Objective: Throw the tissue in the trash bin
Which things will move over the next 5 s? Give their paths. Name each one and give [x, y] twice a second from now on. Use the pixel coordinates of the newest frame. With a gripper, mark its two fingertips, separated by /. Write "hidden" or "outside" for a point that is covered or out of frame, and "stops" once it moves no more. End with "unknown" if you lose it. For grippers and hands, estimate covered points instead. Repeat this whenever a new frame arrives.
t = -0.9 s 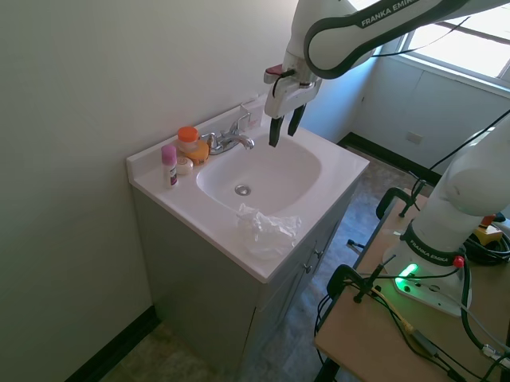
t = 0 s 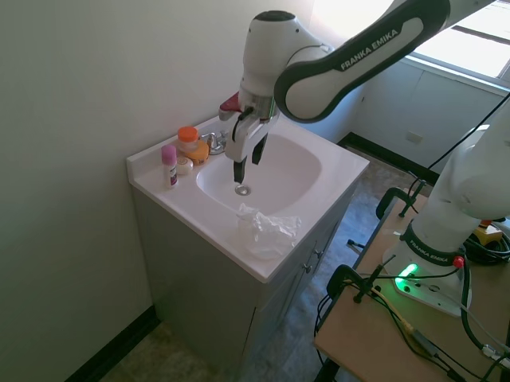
crumpled translucent white tissue: [268, 232] [269, 233] [271, 233] [274, 234] [274, 236] [265, 216] [273, 155] [300, 78] [318, 95] [308, 116] hidden
gripper: [256, 158]/[241, 175] [265, 198]/[252, 220] [268, 211]/[256, 234] [268, 211]/[257, 230] [265, 218]/[260, 227] [257, 214]/[257, 214] [260, 102]/[260, 102] [308, 64]/[308, 64] [325, 84]/[325, 84] [316, 107]/[316, 107] [317, 112]/[317, 112]

